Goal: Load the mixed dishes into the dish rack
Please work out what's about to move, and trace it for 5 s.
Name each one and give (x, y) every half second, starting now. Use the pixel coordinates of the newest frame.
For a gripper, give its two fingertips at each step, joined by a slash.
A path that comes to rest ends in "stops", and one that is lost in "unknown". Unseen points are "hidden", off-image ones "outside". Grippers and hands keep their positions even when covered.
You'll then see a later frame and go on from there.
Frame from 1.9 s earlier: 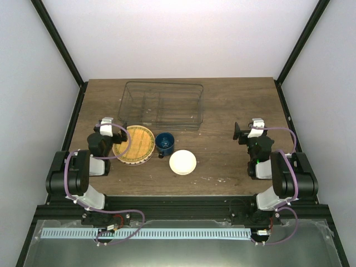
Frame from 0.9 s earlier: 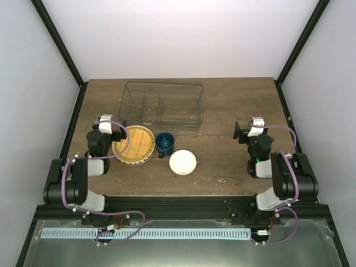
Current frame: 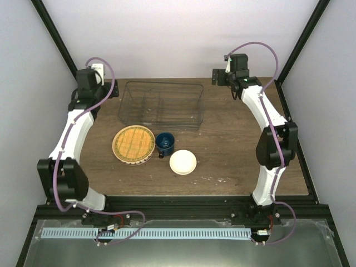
black wire dish rack: (161, 106) (161, 106) (161, 106) (164, 106) (174, 106) (193, 107) (203, 109) (216, 110) (227, 111) stops
robot's left gripper: (93, 82)/(115, 82) (100, 97)/(120, 96) (103, 100)/(123, 98) (104, 99)/(123, 97) (104, 99)/(124, 97) (107, 100)/(126, 98) (108, 99)/(126, 98) stops
robot's right gripper: (213, 75)/(233, 75) (201, 93)/(219, 94) (193, 106)/(210, 105) (199, 109)/(217, 107) (205, 110)/(223, 105) (229, 110)/(248, 106) (242, 117)/(261, 115) (254, 116)/(274, 115) (266, 117)/(286, 117) (267, 116)/(288, 115) (256, 99)/(277, 98)

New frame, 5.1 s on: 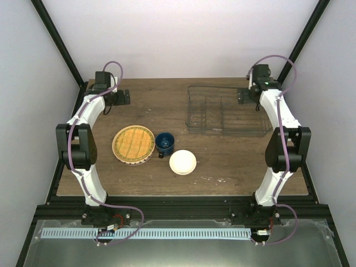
blue mug: (165, 144) (165, 144) (165, 144) (165, 144) (165, 144) (168, 144) (167, 140) (159, 125) (164, 115) (164, 107) (164, 107)
robot's left gripper: (111, 100)/(129, 98) (116, 95)/(135, 96) (142, 113)/(159, 119) (151, 133)/(165, 140) (154, 136)/(164, 141) (162, 138)/(164, 139) (160, 137)/(160, 138) (152, 119)/(153, 120) (156, 111)/(157, 111) (155, 105)/(155, 105) (158, 101)/(159, 101)
robot's right gripper: (241, 98)/(262, 96) (200, 101)/(217, 94) (202, 98)/(222, 93) (212, 97)/(233, 98) (216, 106)/(237, 108) (216, 106)/(238, 108) (210, 107)/(231, 108) (197, 112)/(213, 112) (190, 118)/(200, 120) (187, 115)/(191, 119) (186, 113)/(188, 117)

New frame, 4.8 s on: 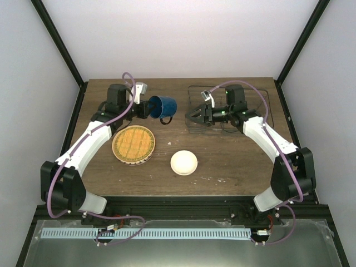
blue mug: (163, 108) (165, 106) (165, 105) (159, 108) (154, 109) (153, 112) (151, 116) (151, 116) (151, 116) hidden (151, 116)
robot's left gripper: (155, 104)/(156, 105) (158, 101)/(159, 102) (157, 101)/(158, 101) (145, 104)/(146, 104) (144, 107)/(145, 108) (142, 114)/(143, 114) (141, 114)/(145, 114) (136, 100)/(144, 102) (151, 118)/(161, 122) (161, 142)/(172, 147) (168, 152)/(178, 157)
robot's right gripper: (186, 116)/(190, 119) (185, 113)/(187, 118) (185, 113)/(187, 117) (191, 103)/(203, 106) (201, 105)/(217, 107) (202, 105)/(219, 107) (202, 107)/(220, 109) (203, 106)/(222, 108) (211, 109)/(231, 110) (212, 111)/(233, 111) (215, 112)/(235, 112)

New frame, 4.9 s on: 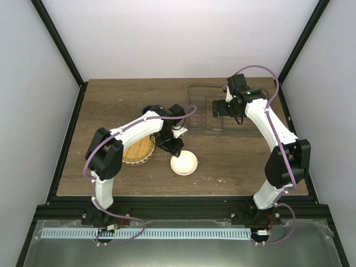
cream bowl: (184, 162) (184, 162) (184, 162) (187, 154) (187, 129) (185, 112) (186, 110) (187, 109) (188, 108) (189, 102) (200, 100)
robot's left gripper: (168, 151)/(178, 157) (170, 155)/(179, 160) (175, 157)/(178, 159) (176, 157)/(178, 158) (173, 124)/(175, 125) (176, 111)/(178, 112) (177, 110)/(179, 110) (179, 109)/(180, 109) (180, 108)/(181, 108) (178, 107)/(184, 108) (159, 100)/(176, 102)
robot's right gripper: (214, 112)/(235, 112) (217, 111)/(237, 111) (217, 111)/(238, 112) (215, 111)/(235, 112) (210, 108)/(227, 111) (205, 104)/(213, 109) (197, 108)/(203, 114) (193, 107)/(198, 112) (192, 109)/(195, 113) (191, 108)/(195, 112) (196, 97)/(205, 98)

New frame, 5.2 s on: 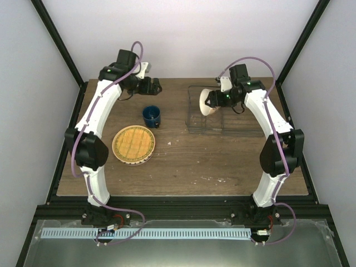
cream bowl: (210, 102) (242, 102) (248, 112) (251, 113) (253, 113) (251, 114) (247, 115) stops
robot's left gripper: (143, 90)/(161, 90) (142, 92)/(159, 92) (139, 97)/(155, 95) (136, 96)/(152, 94) (138, 97)/(153, 95) (138, 97)/(154, 94) (138, 97)/(154, 94) (133, 100)/(150, 98) (131, 110)/(149, 110) (135, 117)/(150, 118) (142, 117)/(146, 117)
robot's right gripper: (206, 103)/(218, 102) (232, 99)/(247, 97) (241, 112)/(255, 107) (247, 113)/(259, 107) (250, 114)/(265, 106) (246, 115)/(262, 107) (235, 118)/(252, 110) (227, 99)/(247, 94) (209, 91)/(224, 90) (205, 90)/(219, 90) (205, 92)/(219, 92)

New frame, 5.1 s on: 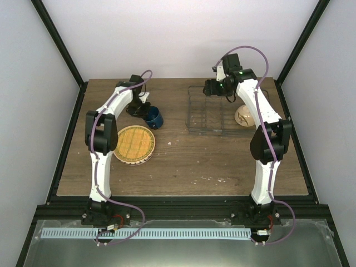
blue mug: (153, 117) (151, 104) (163, 96) (171, 95) (172, 89) (175, 86) (178, 88) (178, 89) (186, 88) (211, 85) (224, 100)
robot's left gripper: (145, 117)/(145, 117) (140, 101)/(140, 101) (160, 94)/(161, 94) (166, 93)/(166, 93) (166, 83)/(167, 83) (171, 87)/(171, 87) (172, 85)/(173, 85) (170, 94)/(174, 93) (163, 100)/(169, 99) (140, 93)/(155, 91) (139, 93)/(154, 91)
robot's right gripper: (203, 92)/(217, 92) (190, 94)/(198, 97) (185, 94)/(186, 100) (183, 93)/(183, 99) (183, 97)/(184, 103) (181, 94)/(181, 100) (178, 98)/(178, 100) (179, 101)/(179, 102) (186, 98)/(187, 99) (213, 95)/(214, 96) (228, 110)/(229, 111)

